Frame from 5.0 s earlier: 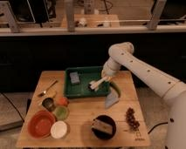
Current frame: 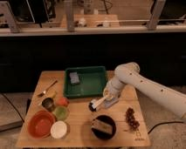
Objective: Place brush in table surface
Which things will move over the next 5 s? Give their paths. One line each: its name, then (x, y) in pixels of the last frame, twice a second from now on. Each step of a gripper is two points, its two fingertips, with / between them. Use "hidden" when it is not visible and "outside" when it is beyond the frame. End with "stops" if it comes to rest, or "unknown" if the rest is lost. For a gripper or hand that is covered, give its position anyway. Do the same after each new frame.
white dish brush with black bristles: (99, 103) (100, 103) (102, 103) (104, 103) (106, 104) (108, 105) (109, 105) (110, 104) (112, 105) (114, 106) (117, 108)
robot's right gripper: (106, 99)/(104, 98) (107, 101)/(105, 99) (109, 101)/(106, 98) (112, 102)/(109, 98) (113, 103)/(109, 98) (115, 103)/(112, 99) (116, 103)/(114, 101) (118, 101)/(117, 100) (119, 101)/(118, 101) (122, 104)/(120, 103) (128, 110)/(119, 99)

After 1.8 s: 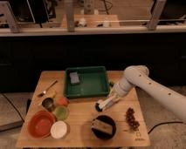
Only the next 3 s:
white dish brush with black bristles: (105, 103) (107, 104) (108, 105) (110, 104) (111, 104) (113, 105) (116, 107)
robot's right gripper: (114, 103)/(108, 97) (114, 101)/(112, 100) (117, 104)/(112, 99) (116, 101)/(115, 100) (118, 101)/(118, 100) (120, 103)/(119, 102) (125, 108)/(119, 101)

